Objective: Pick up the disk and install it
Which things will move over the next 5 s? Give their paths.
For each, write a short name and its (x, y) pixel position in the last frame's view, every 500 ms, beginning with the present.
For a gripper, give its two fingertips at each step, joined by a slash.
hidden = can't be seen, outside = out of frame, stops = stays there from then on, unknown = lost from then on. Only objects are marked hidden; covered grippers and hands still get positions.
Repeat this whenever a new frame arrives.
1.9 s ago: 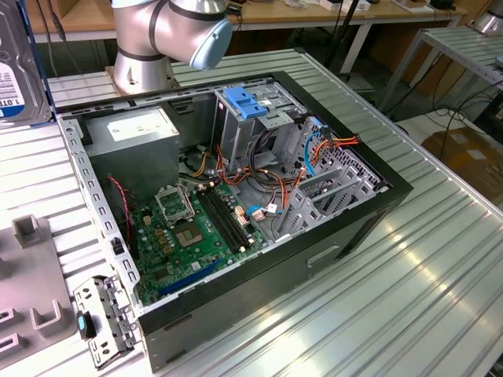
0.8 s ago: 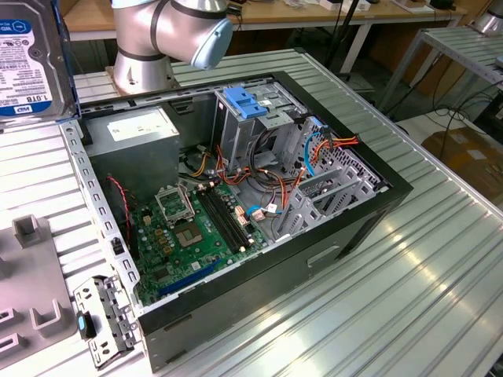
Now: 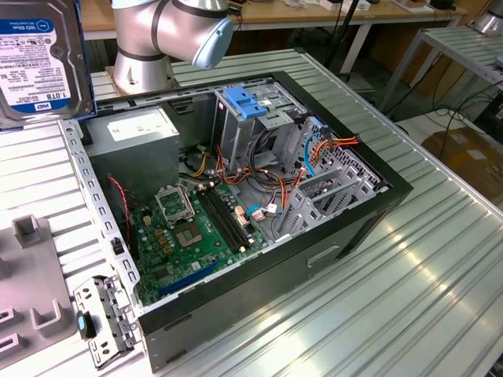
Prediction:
hard disk in blue caddy: (30, 62) (39, 61) (51, 60) (63, 59) (75, 58) (88, 57) (98, 56) (107, 55) (114, 55) stops
gripper: outside outside (0, 19)/(5, 34) (15, 19)/(20, 33) (28, 18)/(34, 32) (45, 18)/(51, 31) (59, 17)/(66, 30) (70, 17)/(78, 30) (75, 16)/(82, 29) stops

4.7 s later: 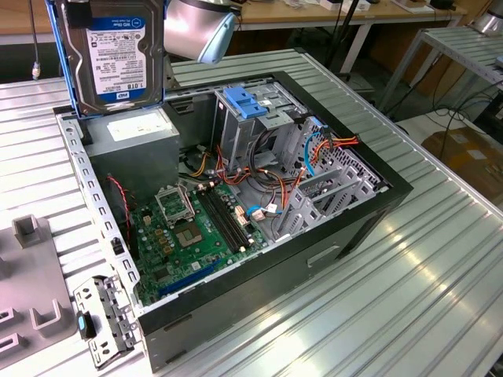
hard disk in blue caddy: (114, 55) (116, 58) (119, 61) (131, 65) (149, 65) (167, 64) (174, 63) (181, 63) (181, 63) (182, 64) (184, 67)
gripper: (75, 16)/(82, 29) (75, 17)/(83, 30) (79, 24)/(87, 37) (94, 30)/(102, 43) (116, 32)/(124, 45) (138, 31)/(147, 44) (150, 31)/(160, 43) (151, 31)/(160, 43) (151, 31)/(161, 43) (152, 32)/(162, 44) (154, 35)/(164, 47)

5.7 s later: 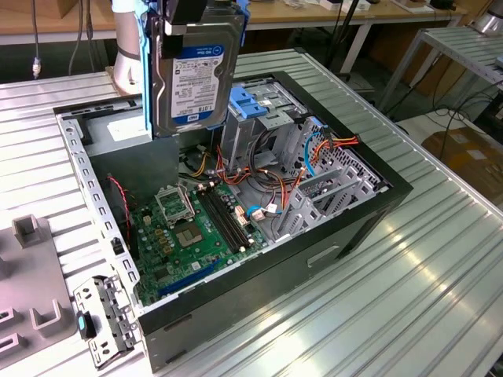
hard disk in blue caddy: (192, 76) (200, 82) (211, 84) (222, 83) (230, 88) (238, 93) (246, 98) (257, 100) (266, 100) (274, 105) (284, 112)
gripper: (162, 46)/(173, 59) (169, 53)/(181, 67) (185, 53)/(196, 67) (195, 53)/(207, 66) (198, 56)/(210, 69) (205, 63)/(217, 78) (219, 72)/(232, 87) (234, 73)/(247, 87) (245, 73)/(259, 87) (249, 77)/(264, 91) (261, 85)/(276, 100)

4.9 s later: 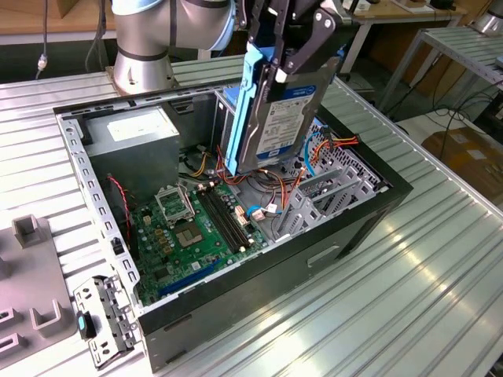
hard disk in blue caddy: (281, 110) (297, 112) (311, 113) (323, 115) (336, 119) (342, 121) (343, 122) (343, 122) (344, 124) (346, 129) (349, 134)
gripper: (259, 84)/(273, 99) (278, 87)/(293, 102) (293, 90)/(309, 104) (309, 92)/(325, 106) (326, 95)/(342, 109) (329, 99)/(345, 113) (330, 99)/(346, 113) (330, 99)/(346, 113) (332, 100)/(348, 114) (336, 105)/(351, 118) (337, 112)/(352, 125)

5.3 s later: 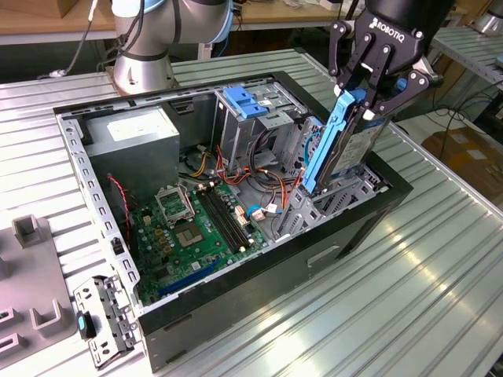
hard disk in blue caddy: (351, 137) (349, 138) (347, 140) (345, 143) (343, 148) (339, 154) (335, 161) (332, 167) (329, 173) (326, 177) (325, 179)
gripper: (339, 115)/(354, 128) (338, 117)/(353, 130) (336, 120)/(351, 132) (334, 124)/(348, 137) (332, 128)/(346, 141) (327, 138)/(340, 151) (324, 144)/(337, 156) (321, 151)/(333, 163) (318, 157)/(330, 170) (315, 163)/(327, 175) (314, 165)/(326, 177)

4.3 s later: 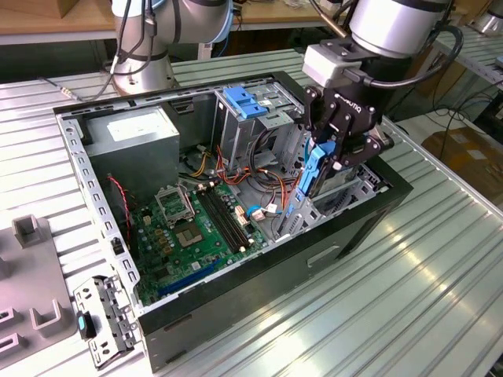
hard disk in blue caddy: (327, 176) (325, 178) (322, 186) (317, 200) stops
gripper: (316, 160)/(328, 172) (314, 165)/(326, 177) (314, 165)/(326, 177) (312, 163)/(327, 179) (314, 165)/(325, 177) (319, 171)/(320, 171) (320, 171)/(320, 171) (320, 171)/(320, 171) (320, 171)/(320, 171) (321, 171)/(321, 171) (323, 169)/(324, 170)

